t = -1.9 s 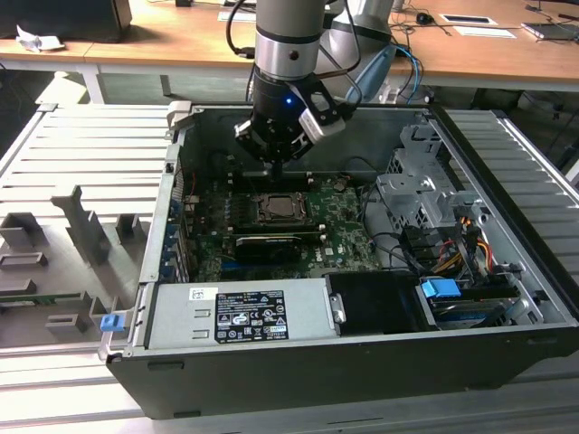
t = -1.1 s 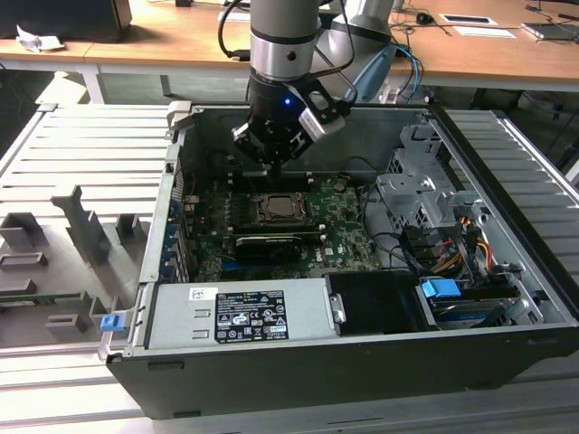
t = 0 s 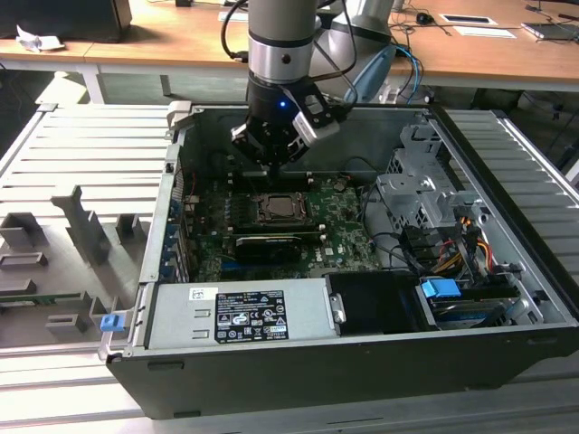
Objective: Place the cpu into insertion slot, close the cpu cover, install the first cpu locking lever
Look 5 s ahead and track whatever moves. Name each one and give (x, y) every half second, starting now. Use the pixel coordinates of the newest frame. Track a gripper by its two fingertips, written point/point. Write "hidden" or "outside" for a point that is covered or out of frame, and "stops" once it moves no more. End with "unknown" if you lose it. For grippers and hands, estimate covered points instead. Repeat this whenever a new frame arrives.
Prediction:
gripper: (273, 185)/(272, 185) (266, 185)/(266, 185) (265, 185)/(264, 185) (262, 185)/(262, 185) (259, 185)/(259, 185) (254, 186)/(254, 186) (246, 186)/(246, 186) (241, 187)/(241, 187) (239, 186)/(239, 186) (237, 184)/(236, 184) (235, 180)/(235, 180)

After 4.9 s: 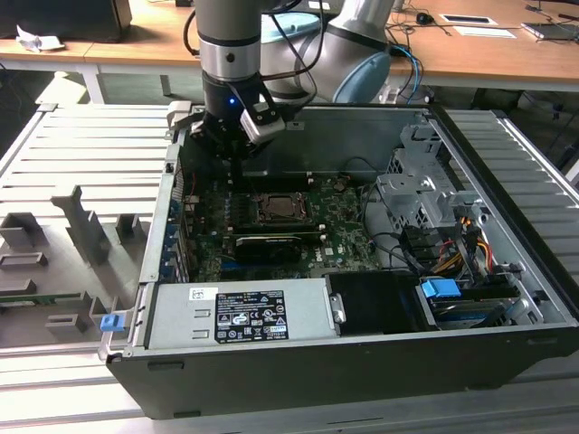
metal CPU locking lever: (250, 182) (250, 182) (250, 182) (250, 182) (251, 181) (253, 180) (256, 180) (264, 181) (276, 185) stops
gripper: (236, 181)/(235, 181) (235, 177)/(235, 177) (235, 177)/(235, 177) (237, 177)/(236, 177) (241, 177)/(240, 177) (245, 177)/(245, 177) (249, 177)/(248, 177) (255, 177)/(254, 177) (259, 174)/(259, 174) stops

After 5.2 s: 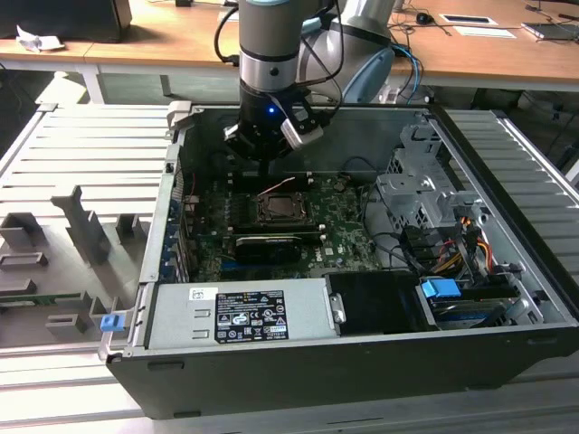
gripper: (263, 178)/(262, 178) (266, 181)/(266, 181) (271, 183)/(270, 183) (271, 184)/(270, 184) (272, 184)/(272, 184) (274, 185)/(273, 185) (276, 187)/(276, 187) (276, 188)/(276, 188) (278, 189)/(278, 189) (281, 189)/(280, 189) (284, 190)/(284, 190)

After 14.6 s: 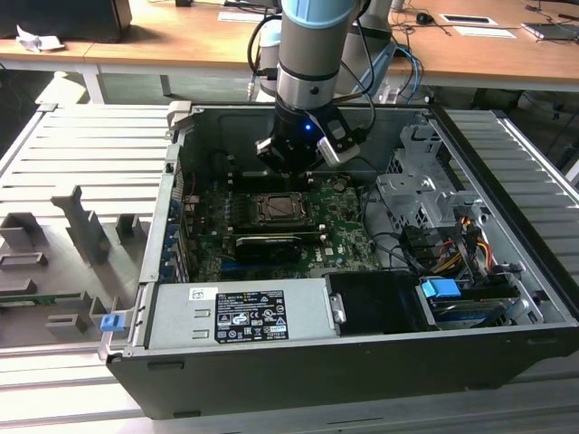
gripper: (291, 189)/(291, 189) (291, 189)/(291, 189) (291, 190)/(291, 190) (291, 190)/(291, 190) (291, 191)/(291, 191) (292, 191)/(291, 191) (292, 189)/(292, 189) (293, 192)/(292, 192) (293, 195)/(293, 195) (294, 200)/(293, 200) (294, 206)/(294, 206)

